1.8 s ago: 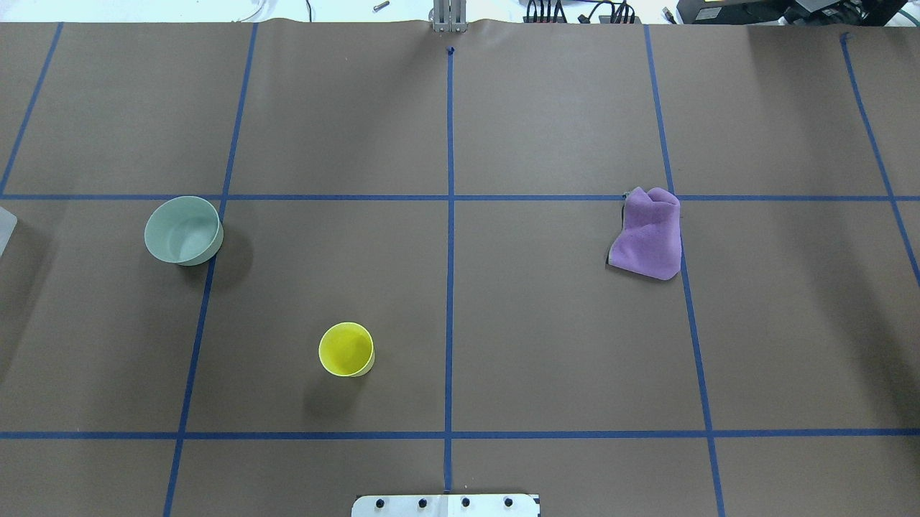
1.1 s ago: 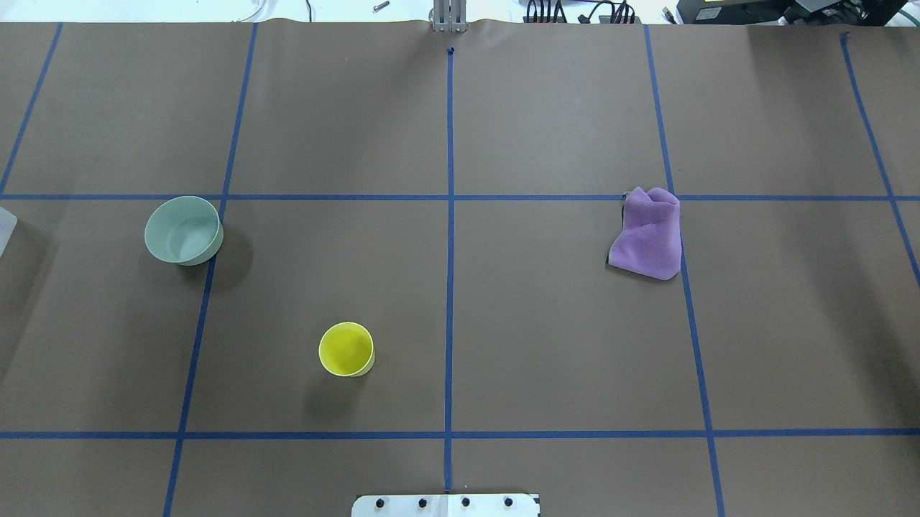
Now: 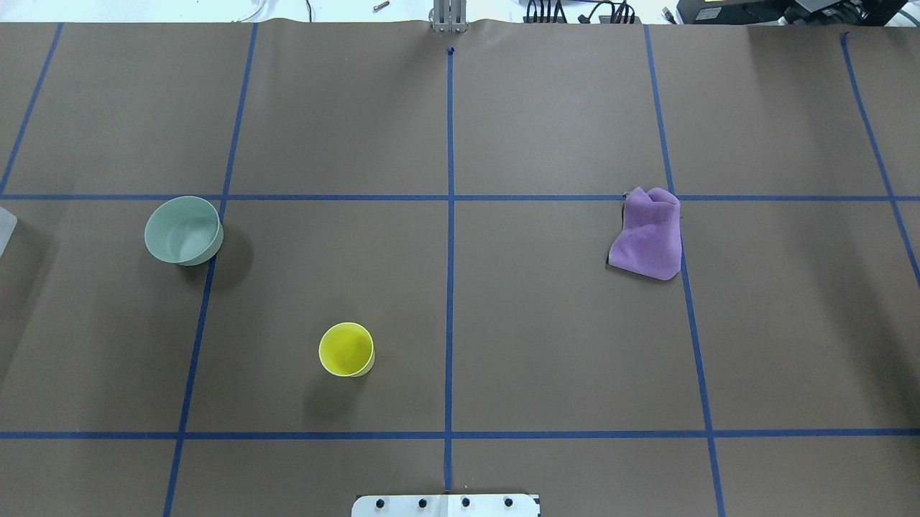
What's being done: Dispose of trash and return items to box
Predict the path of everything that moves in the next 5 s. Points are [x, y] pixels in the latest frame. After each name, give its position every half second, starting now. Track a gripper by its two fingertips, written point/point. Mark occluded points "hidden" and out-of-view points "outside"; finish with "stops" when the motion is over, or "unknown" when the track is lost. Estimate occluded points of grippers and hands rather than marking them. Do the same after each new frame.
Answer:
pale green bowl: [184, 231] [184, 231] [184, 231] [184, 231] [184, 231] [188, 231] [126, 181] hidden hidden hidden hidden
robot's left gripper: outside outside [36, 202]/[92, 205] [109, 227]/[158, 228] [133, 232]/[175, 233] [159, 233]/[165, 233] [82, 180]/[84, 180] outside outside outside outside

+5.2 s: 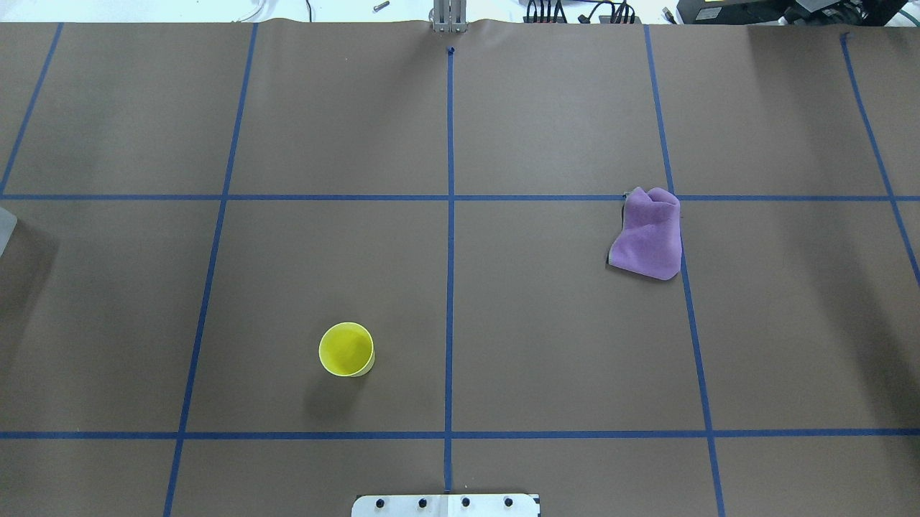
yellow cup: [346, 349] [346, 349] [346, 349] [346, 349] [346, 349] [346, 349] [346, 349] [346, 349] [314, 331] [265, 305] [202, 274]
robot's left gripper: outside outside outside outside/[5, 173] [126, 249]/[190, 240] [240, 306]/[302, 299] [277, 326]/[334, 319] [290, 349]/[342, 343] [312, 356]/[332, 353] [308, 341]/[310, 340] [170, 275]/[171, 275]
robot's right gripper: outside outside outside outside outside [891, 210]/outside [861, 206]/[919, 205] [854, 209]/[912, 207] [849, 211]/[907, 209] [824, 203]/[881, 202] [743, 202]/[799, 203]

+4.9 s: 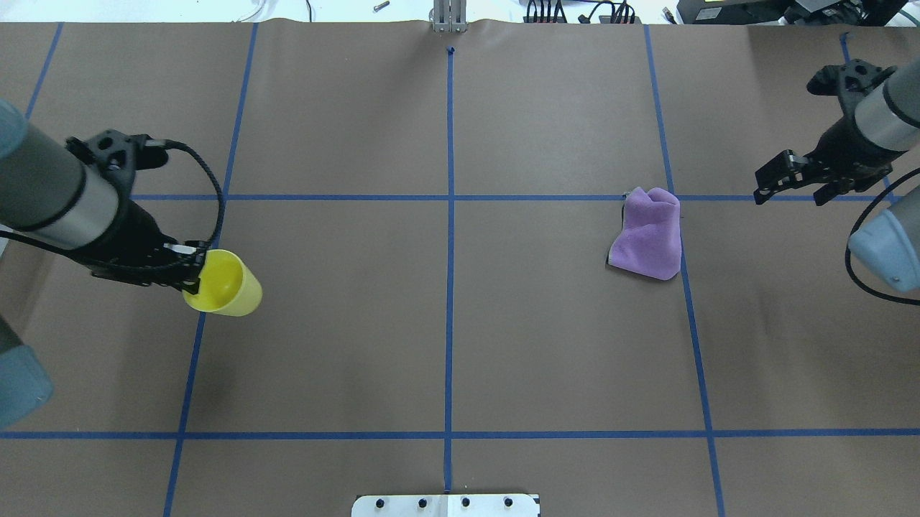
yellow cup: [223, 283] [77, 219] [3, 185] hidden hidden hidden hidden hidden hidden hidden hidden
purple cloth: [647, 236] [647, 236] [647, 235] [651, 228] [708, 193] [821, 186] [887, 186] [916, 204] hidden hidden hidden
robot's left gripper: [192, 285]/[194, 285] [39, 214]/[41, 215] outside outside outside outside outside outside outside outside outside
robot's right gripper: [756, 201]/[813, 201] [677, 220]/[731, 224] [654, 217]/[698, 222] [672, 211]/[674, 211] [730, 169]/[732, 170] [858, 160]/[861, 160] outside outside outside outside outside

